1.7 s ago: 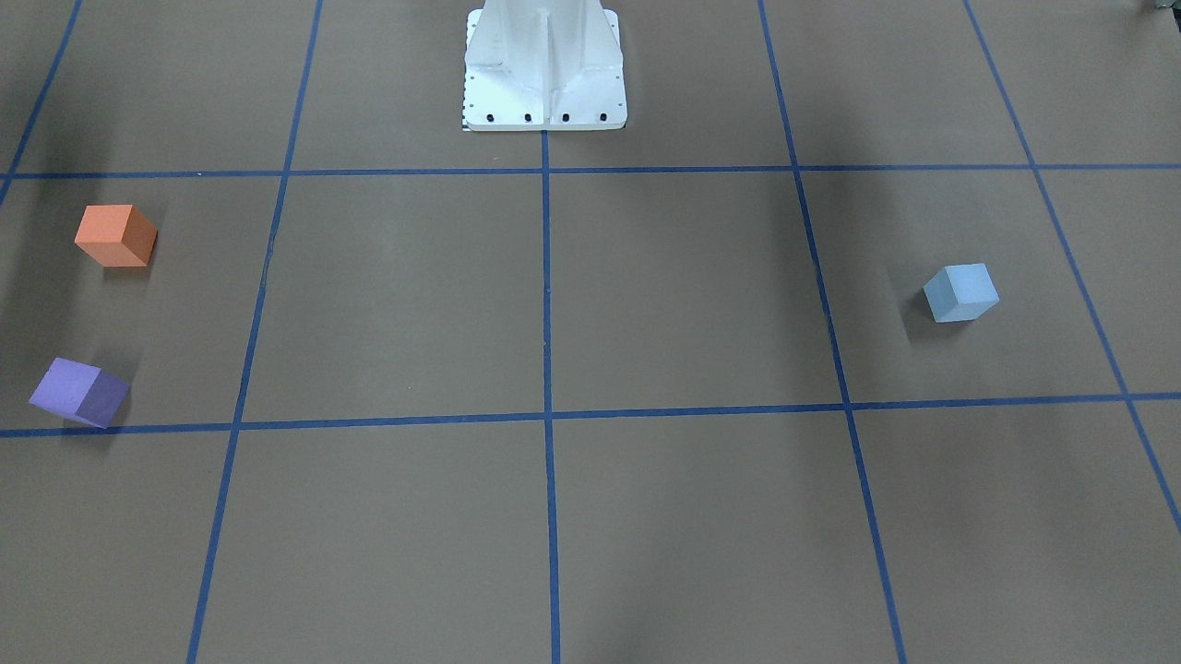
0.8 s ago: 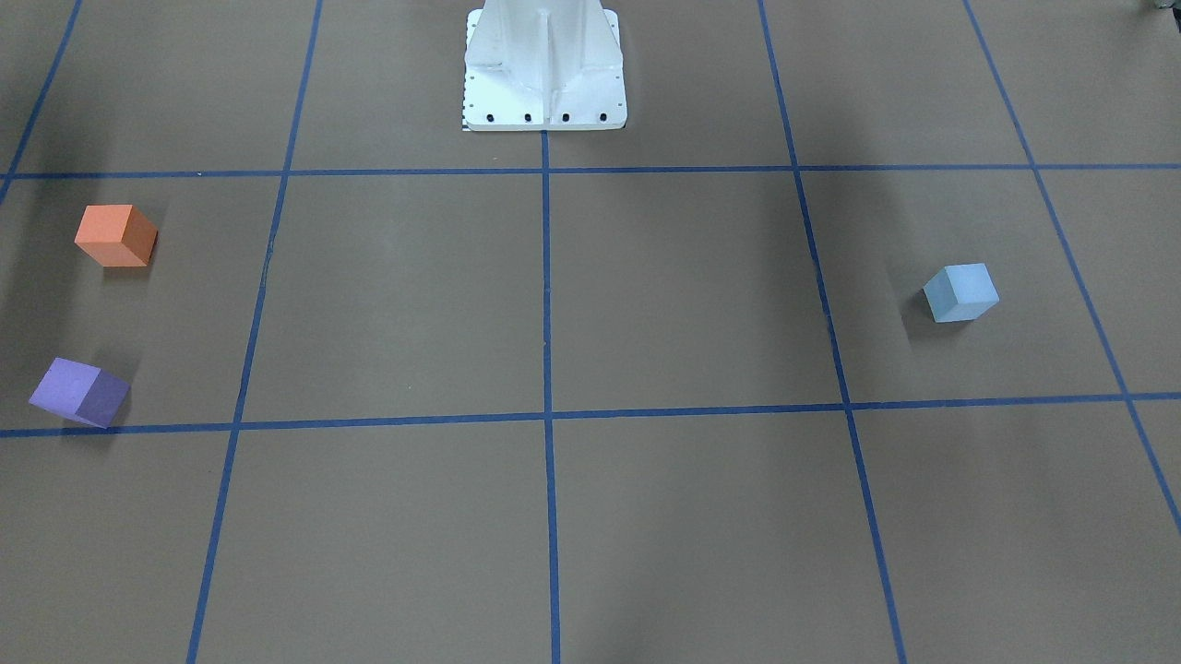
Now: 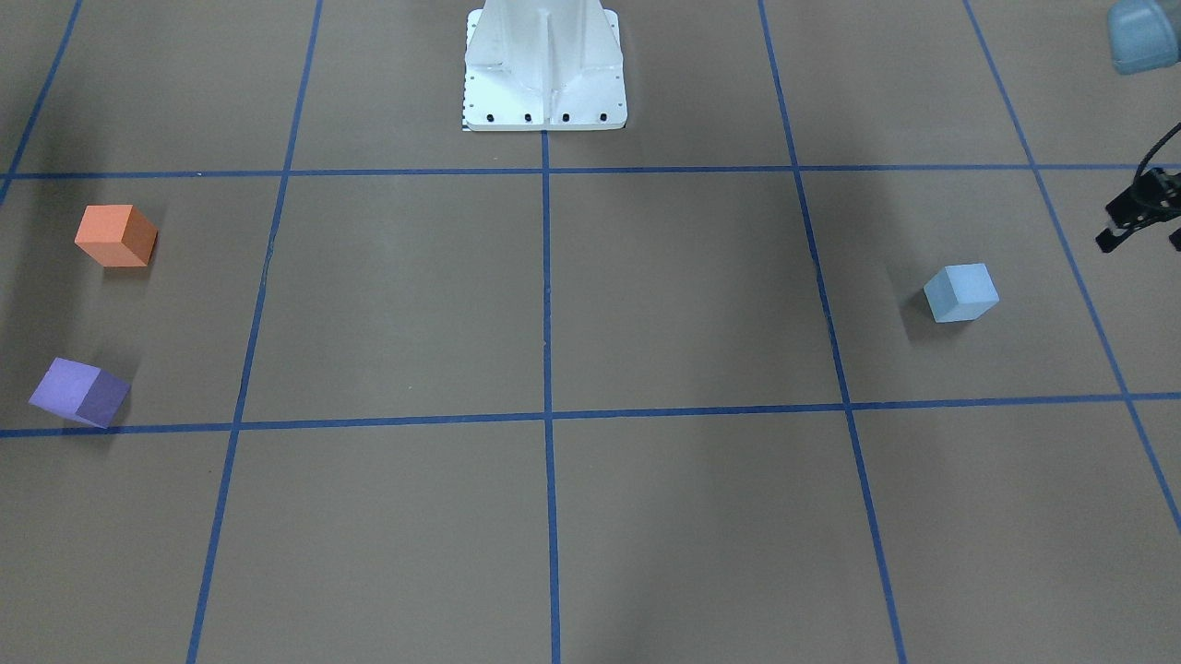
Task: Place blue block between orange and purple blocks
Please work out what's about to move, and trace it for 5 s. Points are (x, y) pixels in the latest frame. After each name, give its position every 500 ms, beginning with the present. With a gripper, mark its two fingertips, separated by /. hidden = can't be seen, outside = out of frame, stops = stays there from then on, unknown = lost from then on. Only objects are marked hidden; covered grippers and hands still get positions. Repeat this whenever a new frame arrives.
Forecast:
light blue block: (961, 293) (961, 293) (961, 293) (963, 293) (960, 291) (899, 264) (839, 236) (746, 245) (628, 279) (551, 302) (550, 306)
robot's left gripper: (1172, 248)/(1103, 248) (1054, 271)/(991, 277) (1008, 281)/(946, 286) (1010, 285)/(948, 288) (1004, 302)/(946, 303) (978, 291)/(940, 290) (912, 236)/(869, 236) (697, 255)/(652, 260) (594, 293)/(552, 300) (568, 306)/(527, 310) (567, 312)/(526, 312)
robot's right gripper: outside outside outside outside outside outside outside outside outside outside (106, 199)/(10, 200)

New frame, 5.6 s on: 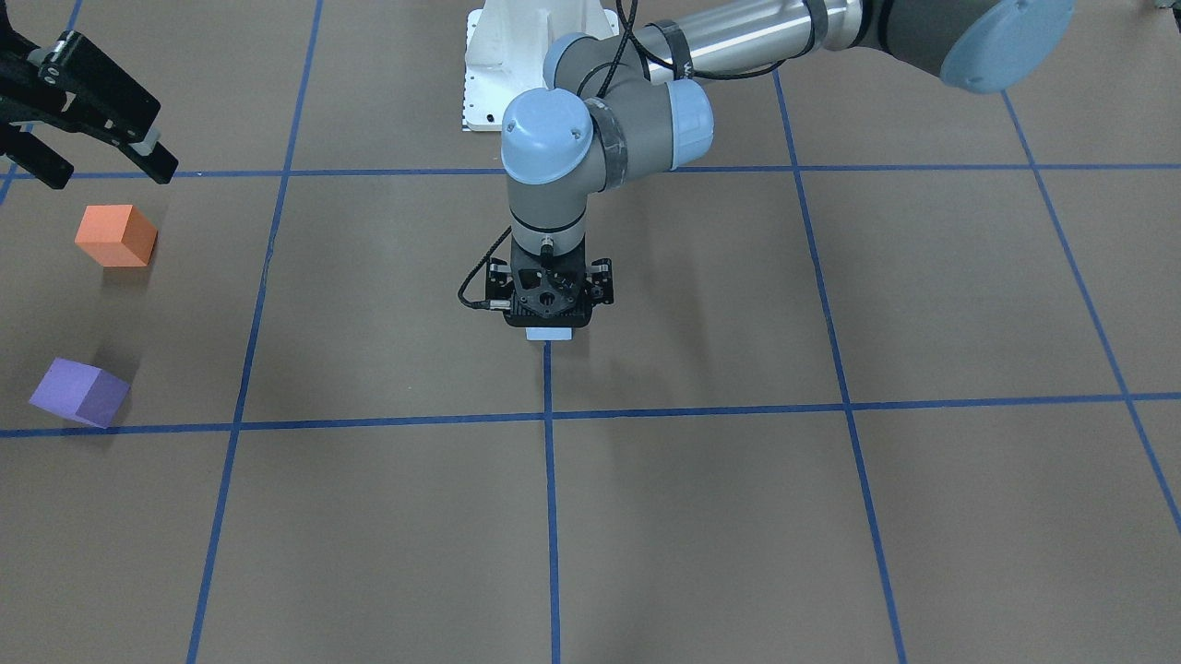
light blue block: (548, 310) (548, 310) (548, 310) (548, 310) (548, 310) (548, 310) (548, 310) (514, 308) (403, 300) (297, 302) (194, 311)
robot's left gripper: (585, 316)/(518, 314) (673, 331)/(599, 330) (868, 344)/(789, 339) (1026, 351)/(941, 342) (1102, 348)/(1013, 337) (1106, 346)/(1018, 335) (1111, 337)/(1024, 326) outside/(1092, 308) outside outside outside
robot's right gripper: (168, 176)/(70, 181) (290, 155)/(191, 160) (477, 179)/(385, 180) (580, 258)/(505, 257) (579, 290)/(512, 288) (575, 303)/(510, 301) (574, 313)/(513, 312) (568, 307)/(527, 308) (472, 296)/(426, 299) (247, 300)/(195, 305) (108, 301)/(54, 305)

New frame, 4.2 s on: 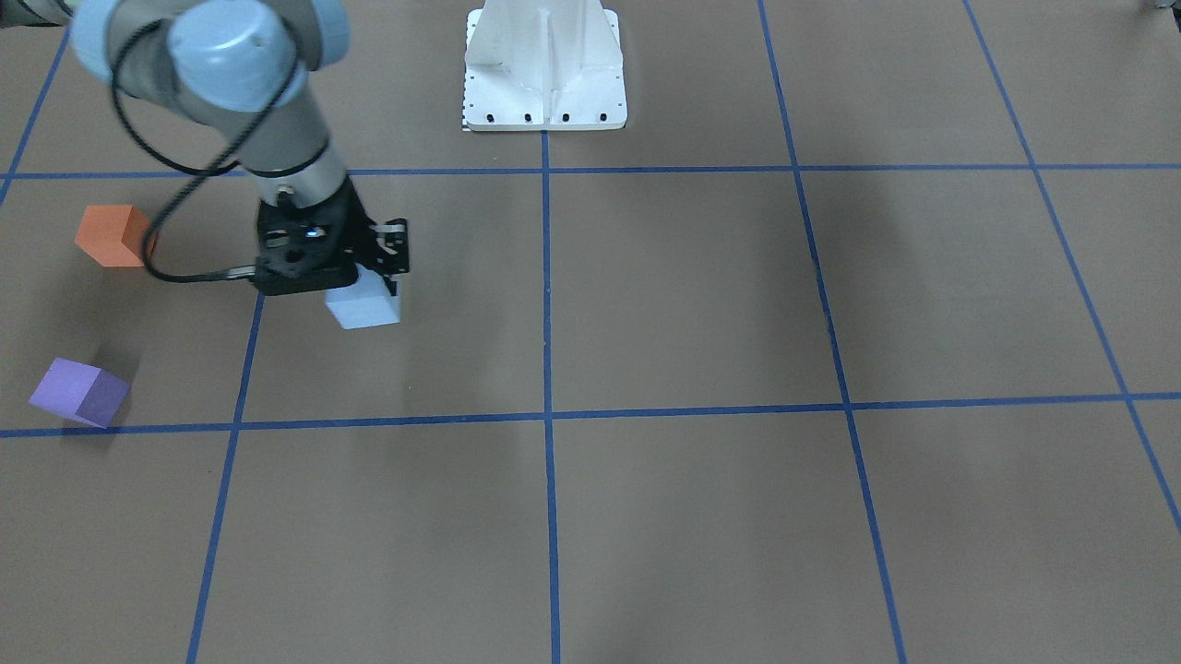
light blue block: (362, 297) (259, 306) (155, 314) (78, 319) (96, 311) stops
robot's right gripper: (392, 292)/(343, 298) (174, 301)/(120, 307) (97, 306)/(44, 309) (111, 319)/(62, 321) (129, 311)/(82, 313) (128, 311)/(81, 313) (138, 307)/(65, 310) (74, 279)/outside outside outside outside

